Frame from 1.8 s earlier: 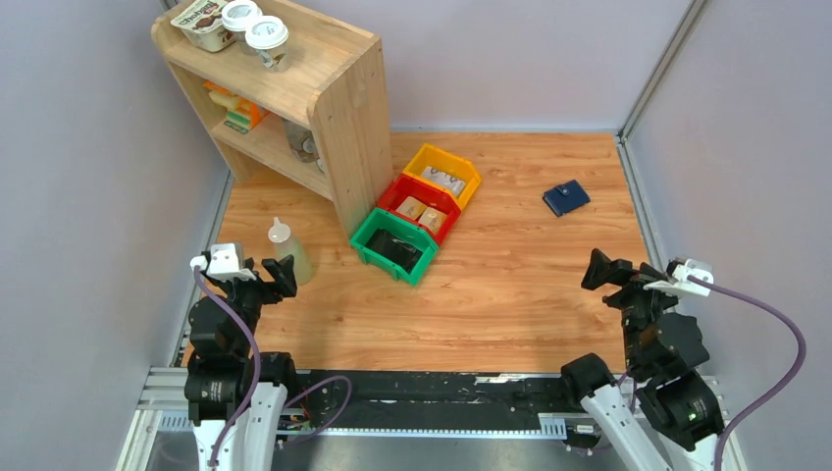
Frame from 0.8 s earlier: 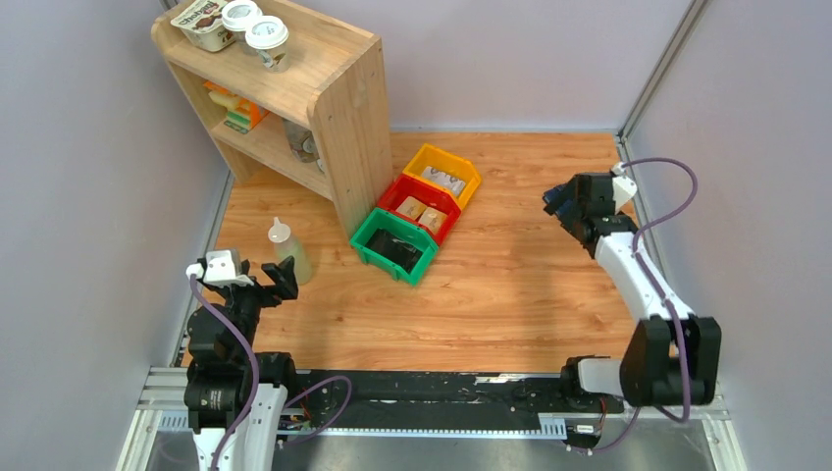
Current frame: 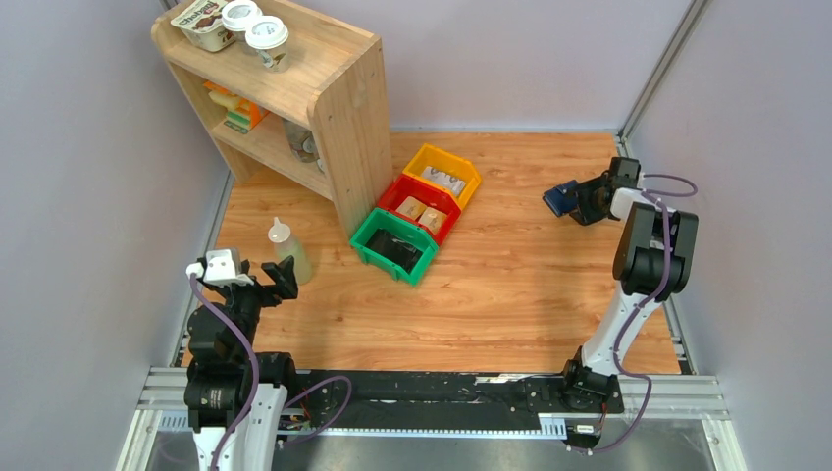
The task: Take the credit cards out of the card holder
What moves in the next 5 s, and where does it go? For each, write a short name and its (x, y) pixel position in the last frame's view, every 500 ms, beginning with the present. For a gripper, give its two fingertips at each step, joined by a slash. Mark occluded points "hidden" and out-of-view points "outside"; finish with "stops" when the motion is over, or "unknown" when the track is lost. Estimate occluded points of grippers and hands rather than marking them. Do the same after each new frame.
blue card holder: (566, 198) (563, 191) (525, 222) (505, 278) (501, 293) (501, 295) (501, 295) (501, 294) (501, 294) (501, 295) (492, 295)
robot's left gripper: (250, 260)/(289, 255) (256, 255)/(294, 250) (297, 239)/(328, 235) (371, 248)/(401, 255) (448, 258)/(476, 274) (466, 271)/(492, 286) (478, 277)/(498, 288) (490, 283)/(504, 290) (493, 285)/(503, 290) (490, 287)/(493, 288) (464, 289)/(466, 290)
robot's right gripper: (568, 197)/(574, 214) (569, 202)/(569, 202) (536, 230)/(536, 230) (511, 288)/(511, 288) (514, 299)/(522, 304) (512, 297)/(518, 303) (514, 295)/(514, 295) (515, 294)/(515, 294) (516, 294)/(516, 294) (516, 295)/(516, 295) (512, 292)/(525, 303)

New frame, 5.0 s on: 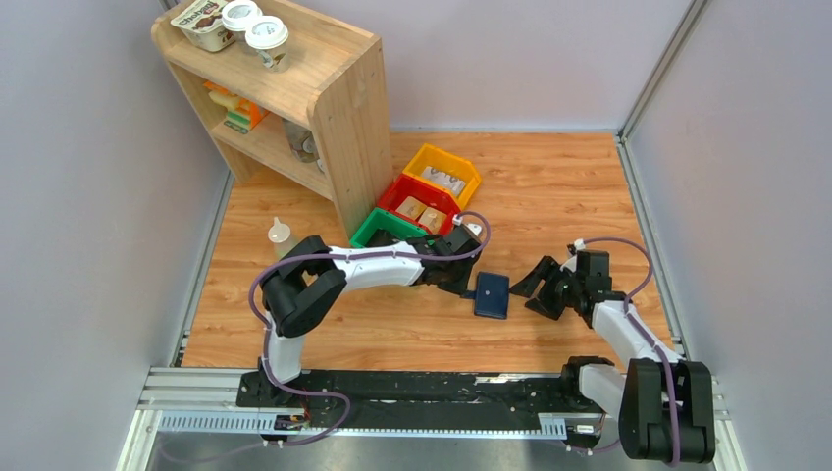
robot's left gripper: (463, 290)/(464, 291) (460, 294)/(460, 294) (462, 300)/(462, 300) (459, 300)/(459, 300) (447, 293)/(447, 293) (466, 285)/(466, 285) (494, 285)/(494, 285) (448, 303)/(448, 303) stops
robot's right gripper: (511, 289)/(527, 303) (498, 273)/(530, 283) (478, 287)/(514, 288) (474, 295)/(510, 293) (484, 283)/(521, 288) (506, 294)/(542, 307) (520, 276)/(555, 291) (501, 281)/(534, 290) (487, 292)/(514, 299) (482, 294)/(507, 302) (466, 299)/(488, 303)

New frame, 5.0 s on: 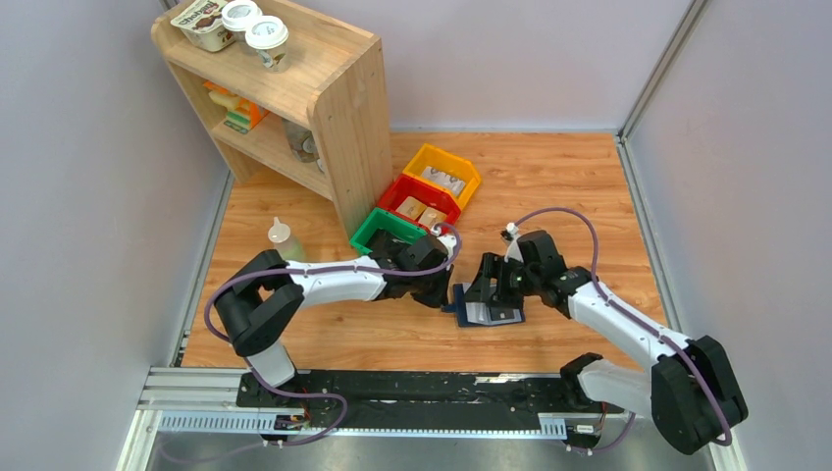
robot's left gripper: (446, 303)/(446, 303) (432, 288)/(441, 292) (424, 274)/(442, 280) (423, 278)/(442, 285) (445, 294)/(462, 301) (448, 302)/(460, 307) (441, 297)/(453, 302) (435, 296)/(447, 300) (452, 288)/(461, 291) (457, 291)/(459, 291) (460, 292)/(460, 292)
robot's right gripper: (464, 298)/(485, 302) (453, 303)/(476, 306) (456, 282)/(482, 282) (474, 280)/(505, 284) (477, 299)/(509, 309) (466, 296)/(493, 304) (449, 290)/(473, 296) (449, 295)/(463, 299) (457, 297)/(457, 297) (458, 297)/(458, 297) (481, 286)/(483, 286)

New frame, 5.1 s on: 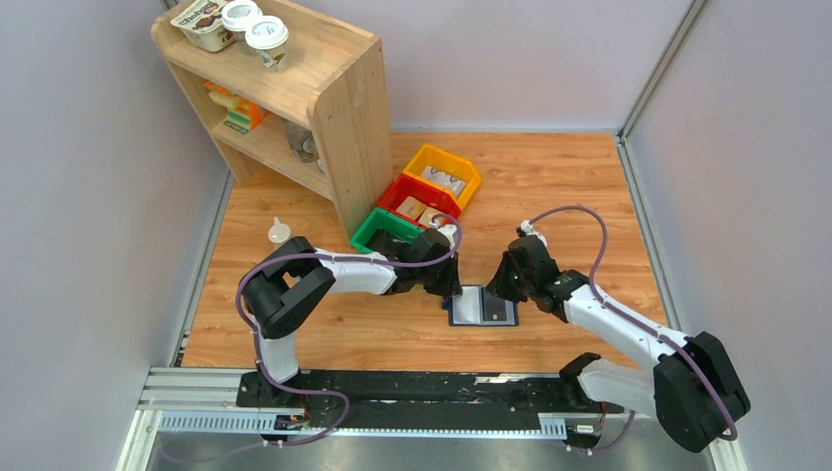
robot's left gripper: (460, 292)/(461, 292) (457, 288)/(474, 291) (475, 290)/(483, 291) (474, 297)/(482, 298) (474, 299)/(484, 300) (475, 300)/(487, 300) (477, 301)/(484, 300) (483, 294)/(485, 293) (483, 293)/(487, 292) (478, 291)/(487, 289) (469, 295)/(480, 292)
robot's right gripper: (488, 288)/(490, 288) (494, 299)/(499, 300) (499, 301)/(503, 302) (508, 302)/(513, 304) (507, 306)/(511, 308) (503, 305)/(506, 306) (502, 305)/(505, 306) (501, 306)/(504, 307) (499, 306)/(501, 307) stops

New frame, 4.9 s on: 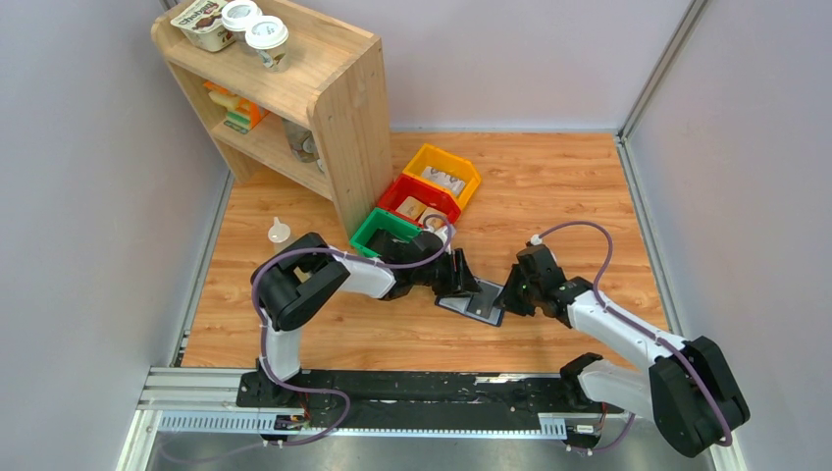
robot's left gripper: (470, 294)/(482, 291) (469, 297)/(479, 294) (469, 299)/(478, 295) (469, 302)/(473, 300) (468, 301)/(468, 300) (467, 301)/(468, 301) (465, 301)/(467, 301) (466, 299)/(466, 299) (461, 301)/(461, 301) stops
robot's right gripper: (495, 303)/(498, 304) (495, 301)/(498, 302) (491, 299)/(492, 300) (487, 297)/(489, 298) (485, 295)/(486, 295) (484, 294)/(485, 294) (484, 293)/(485, 294) (485, 292)/(485, 293) (491, 297)/(491, 298) (490, 290)/(492, 291) (477, 296)/(479, 297)

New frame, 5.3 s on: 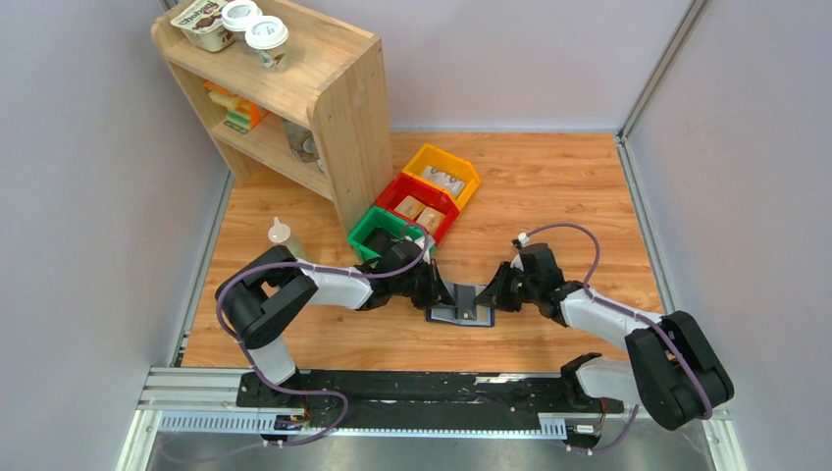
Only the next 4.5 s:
black credit card: (465, 302) (465, 302) (465, 302) (463, 302) (453, 297) (441, 275) (415, 236) (399, 247) (394, 250) hidden
robot's left gripper: (456, 304)/(456, 304) (451, 304)/(460, 301) (455, 301)/(459, 300) (456, 301)/(456, 301) (447, 297)/(447, 297) (437, 277)/(437, 277) (400, 225)/(400, 225) (396, 250)/(396, 250) (379, 227)/(396, 234) (426, 268)/(447, 278)
robot's right gripper: (476, 300)/(477, 300) (476, 300)/(477, 300) (476, 300)/(477, 300) (476, 300)/(477, 300) (477, 300)/(478, 300) (485, 301)/(486, 302) (489, 287)/(500, 290) (491, 289)/(503, 291) (492, 290)/(505, 293) (486, 299)/(501, 303)

